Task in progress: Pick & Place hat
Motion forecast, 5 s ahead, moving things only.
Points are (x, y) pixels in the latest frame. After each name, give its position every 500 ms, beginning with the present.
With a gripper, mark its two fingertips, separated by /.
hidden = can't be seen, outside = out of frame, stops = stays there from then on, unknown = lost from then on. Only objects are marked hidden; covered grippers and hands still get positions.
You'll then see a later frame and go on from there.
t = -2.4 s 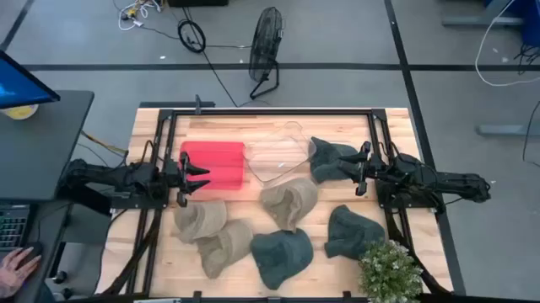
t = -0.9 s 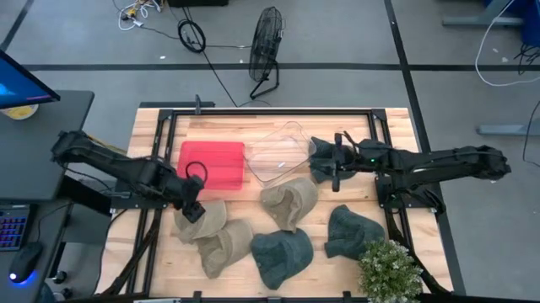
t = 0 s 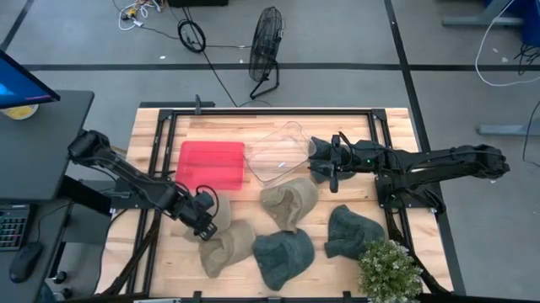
tan cap: (205, 217) (195, 178) (206, 154) (211, 152) (212, 162) (213, 167) stops
robot's left gripper: (206, 224)/(206, 225) (196, 190)/(197, 190) (205, 162)/(205, 163) (212, 164)/(212, 165) (212, 171)/(212, 171) (211, 174)/(211, 175) (208, 171)/(211, 177) (211, 159)/(215, 165) (218, 159)/(222, 165) stops
robot's right gripper: (307, 168)/(308, 158) (307, 168)/(308, 158) (307, 167)/(308, 158) (307, 168)/(308, 159) (307, 169)/(308, 160) (307, 169)/(308, 160) (307, 169)/(308, 160) (307, 164)/(309, 156) (319, 148)/(325, 142) (327, 151)/(334, 147) (331, 152)/(336, 148)

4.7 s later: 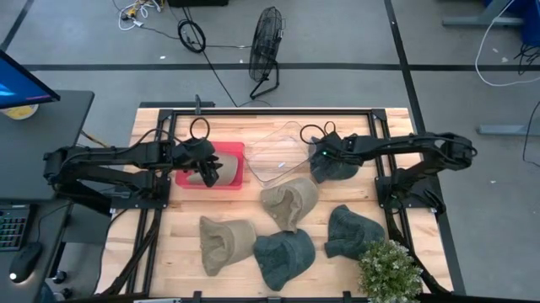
dark green cap: (333, 161) (339, 156) (335, 142) (312, 139) (283, 150) (278, 148) (279, 152) (282, 157) stops
robot's right gripper: (328, 153)/(335, 149) (333, 151)/(334, 150) (341, 131)/(342, 131) (301, 116)/(302, 116) (279, 138)/(279, 138) (278, 140)/(278, 140) (278, 144)/(278, 144) (282, 151)/(282, 150) (270, 155)/(273, 145) (260, 151)/(262, 138) (259, 153)/(261, 141)

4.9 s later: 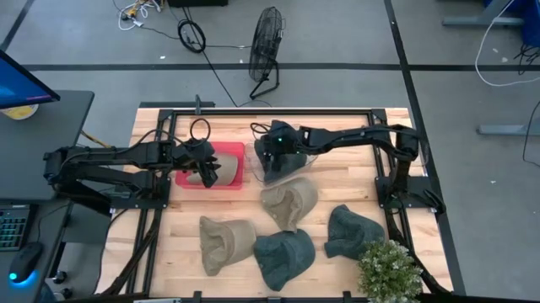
tan cap: (289, 203) (289, 203) (296, 209) (303, 215) (305, 217) (305, 217) (305, 217) (305, 217) (304, 218) (293, 214) (282, 210)
dark green cap: (280, 158) (280, 158) (283, 163) (286, 168) (285, 164) stops
dark green cap: (283, 258) (283, 258) (287, 261) (291, 265) stops
clear plastic container: (282, 155) (282, 155) (286, 160) (290, 165) (287, 160) stops
robot's left gripper: (217, 160)/(220, 166) (216, 160)/(219, 166) (215, 161)/(218, 167) (215, 161)/(218, 167) (214, 161)/(218, 167) (214, 161)/(217, 167) (214, 161)/(218, 167) (214, 161)/(218, 167) (217, 160)/(220, 165) (219, 158)/(223, 164) (238, 170)/(239, 176)
robot's right gripper: (259, 153)/(261, 142) (261, 148)/(262, 144) (264, 152)/(264, 151) (271, 168)/(270, 167) (265, 151)/(265, 147) (267, 158)/(267, 145) (289, 182)/(289, 167) (305, 208)/(309, 194) (306, 211)/(311, 200) (307, 203)/(307, 202) (292, 191)/(293, 191)

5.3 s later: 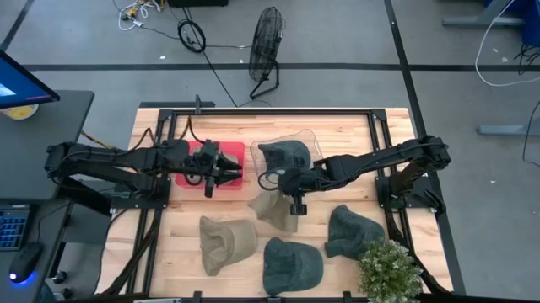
tan cap: (276, 207) (265, 185) (263, 162) (261, 158) (258, 158) (243, 159) (218, 165) stops
robot's left gripper: (242, 167)/(242, 174) (250, 160)/(251, 168) (252, 139)/(257, 150) (254, 142)/(257, 154) (255, 148)/(255, 148) (243, 143)/(243, 144) (208, 147)/(208, 147) (214, 150)/(214, 151) (220, 152)/(219, 153) (219, 149)/(218, 155) (213, 143)/(215, 152)
robot's right gripper: (281, 189)/(281, 189) (267, 170)/(267, 170) (266, 148)/(266, 148) (256, 152)/(256, 152) (258, 146)/(258, 145) (268, 156)/(270, 145) (277, 171)/(278, 160) (274, 171)/(275, 161) stops

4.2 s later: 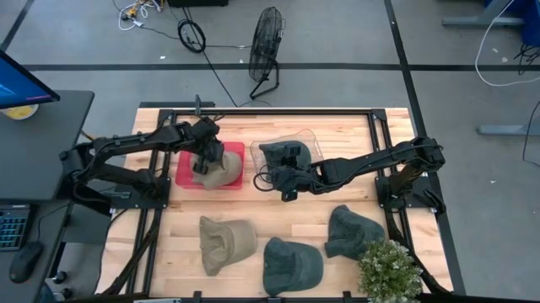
tan cap: (226, 245) (226, 245) (226, 245) (226, 245) (226, 245) (226, 245) (226, 245) (226, 245) (223, 232) (214, 198) (208, 171)
robot's left gripper: (219, 152)/(218, 155) (216, 147)/(216, 156) (216, 155)/(218, 160) (204, 174)/(204, 174) (209, 169)/(209, 169) (216, 189)/(216, 189) (221, 222)/(219, 233) (224, 228)/(222, 239) (222, 232)/(222, 232) (210, 205)/(210, 205) (201, 161)/(201, 161)
robot's right gripper: (274, 171)/(275, 161) (273, 175)/(273, 164) (273, 175)/(273, 164) (273, 175)/(273, 164) (273, 175)/(273, 164) (275, 179)/(275, 169) (281, 186)/(281, 175) (283, 195)/(284, 184) stops

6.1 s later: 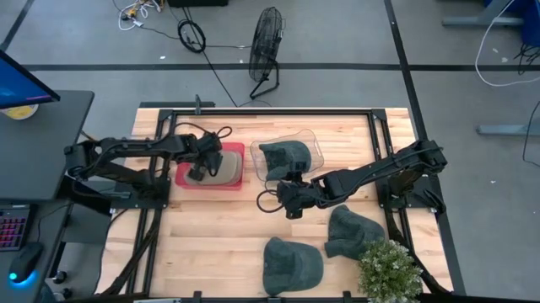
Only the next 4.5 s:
dark green cap: (354, 234) (354, 234) (354, 234) (354, 234) (354, 234) (350, 230) (342, 222) (333, 213) (309, 181) (290, 152)
robot's left gripper: (212, 159)/(212, 159) (216, 154)/(216, 158) (219, 150)/(220, 158) (233, 157)/(234, 164) (229, 164)/(230, 170) (230, 165)/(230, 171) (236, 163)/(236, 169) (238, 162)/(238, 168) stops
robot's right gripper: (279, 190)/(280, 179) (280, 190)/(281, 179) (283, 193)/(284, 182) (329, 204)/(335, 195) (342, 216)/(351, 210) (359, 229)/(368, 224) (361, 222)/(362, 221) (350, 205)/(350, 204) (314, 160)/(314, 160) (295, 133)/(295, 133)

